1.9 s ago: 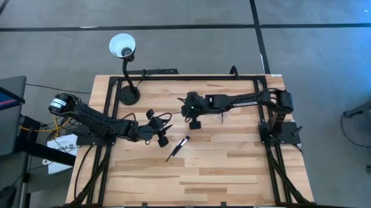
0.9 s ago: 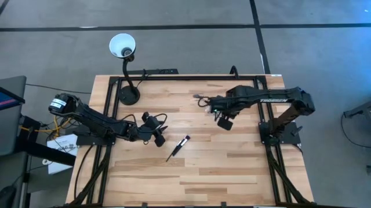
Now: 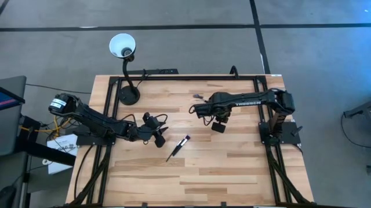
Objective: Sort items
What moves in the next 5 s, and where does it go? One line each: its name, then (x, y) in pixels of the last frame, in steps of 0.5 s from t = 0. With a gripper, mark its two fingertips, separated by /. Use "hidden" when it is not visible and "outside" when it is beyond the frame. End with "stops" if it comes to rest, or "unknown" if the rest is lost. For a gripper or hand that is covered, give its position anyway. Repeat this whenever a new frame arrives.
thin black makeup brush with pale tip: (173, 152) (173, 152) (173, 152) (173, 152) (172, 149) (171, 146) (171, 147) (170, 146) (168, 143) stops
robot's left gripper: (166, 123)/(168, 127) (169, 136)/(170, 140) (170, 145)/(172, 150) (171, 150)/(172, 155) (169, 148)/(170, 152) (168, 141)/(169, 145) (170, 143)/(172, 147) (171, 143)/(173, 147) (171, 144)/(172, 144) (171, 138)/(171, 138) (170, 138)/(171, 138)
robot's right gripper: (225, 117)/(225, 115) (211, 113)/(212, 110) (189, 129)/(188, 125) (183, 125)/(183, 122) (184, 127)/(184, 124) (186, 133)/(185, 130) (186, 133)/(185, 130) (186, 133)/(185, 130) (182, 136)/(181, 133) (178, 142)/(177, 135) (175, 142)/(174, 137)

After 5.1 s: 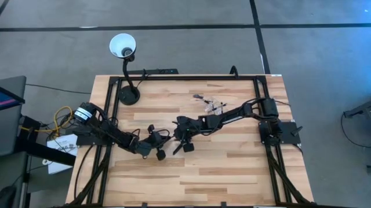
thin black makeup brush with pale tip: (168, 141) (168, 141) (169, 140) (172, 135) (177, 135) hidden hidden (194, 110) (198, 109) hidden hidden
robot's right gripper: (175, 141)/(174, 137) (175, 139)/(174, 136) (174, 138)/(174, 138) (177, 136)/(177, 135) (192, 118)/(192, 117) (215, 104)/(215, 103) (219, 103)/(219, 103) (213, 102)/(213, 101) (220, 95)/(219, 95) (220, 98)/(220, 98) (218, 96)/(217, 94)

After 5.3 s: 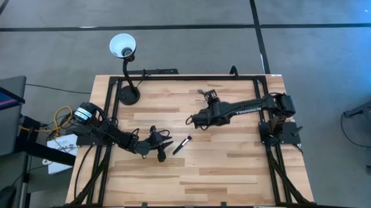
thick makeup brush with silver ferrule: (182, 145) (182, 145) (182, 145) (182, 145) (181, 143) (179, 139) (179, 137) (180, 136) (180, 135) (181, 134) (193, 126)
robot's left gripper: (172, 138)/(173, 141) (183, 141)/(184, 144) (182, 142)/(184, 147) (181, 142)/(183, 149) (182, 143)/(182, 145) (178, 137)/(179, 138) (179, 138)/(179, 140) (181, 136)/(181, 137) stops
robot's right gripper: (215, 102)/(214, 100) (210, 114)/(210, 111) (197, 128)/(197, 124) (188, 135)/(187, 128) (188, 137)/(187, 129) (188, 140)/(187, 133) (187, 139)/(185, 132) (186, 139)/(184, 132) (185, 136)/(185, 134) (186, 136)/(186, 135) (193, 125)/(193, 124)

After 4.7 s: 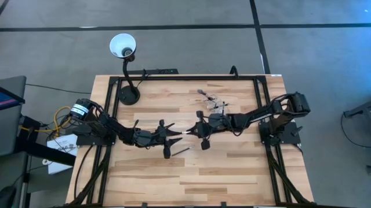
thick makeup brush with silver ferrule: (182, 133) (200, 122) (219, 111) hidden hidden hidden hidden hidden (221, 103) stops
thin black makeup brush with silver tip: (182, 151) (183, 151) (183, 151) (184, 151) (184, 151) (184, 151) (184, 151) (184, 151) (183, 149) (186, 140) (186, 137)
robot's left gripper: (182, 134)/(182, 138) (181, 134)/(182, 138) (181, 134)/(182, 138) (181, 134)/(182, 138) (181, 134)/(182, 138) (184, 145)/(185, 149) (184, 150)/(185, 154) (184, 150)/(184, 152) (185, 150)/(185, 150) (187, 139)/(187, 139) (187, 135)/(187, 136)
robot's right gripper: (187, 134)/(187, 132) (203, 120)/(203, 118) (233, 108)/(234, 106) (224, 109)/(225, 107) (223, 110)/(223, 107) (212, 105)/(213, 100) (205, 111)/(205, 105) (202, 114)/(202, 109) (194, 137)/(193, 133) (202, 135)/(201, 130) (199, 133)/(198, 128)

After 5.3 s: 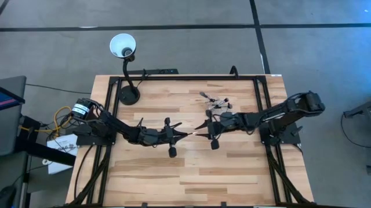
thin black makeup brush with silver tip: (185, 135) (186, 135) (186, 135) (186, 135) (198, 129) (218, 119) (225, 116) stops
robot's left gripper: (187, 134)/(187, 135) (187, 134)/(187, 135) (187, 134)/(187, 135) (187, 133)/(187, 136) (187, 132)/(188, 137) (187, 132)/(188, 136) (187, 132)/(188, 136) (186, 132)/(187, 137) (186, 130)/(187, 134) (162, 115)/(162, 115) (144, 113)/(144, 113)
robot's right gripper: (196, 134)/(195, 129) (191, 136)/(190, 132) (190, 134)/(190, 134) (191, 134)/(191, 134) (197, 129)/(197, 128) (232, 114)/(232, 113) (233, 114)/(233, 113) (229, 117)/(229, 116) (230, 115)/(230, 113) (227, 111)/(227, 109) (232, 117)/(232, 114)

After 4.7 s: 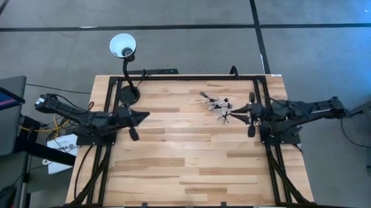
robot's left gripper: (151, 113)/(151, 113) (142, 114)/(142, 114) stops
robot's right gripper: (230, 114)/(230, 112) (235, 116)/(235, 114) (237, 119)/(237, 117) (236, 121)/(236, 119) (236, 122)/(235, 120) (234, 121)/(234, 119) stops

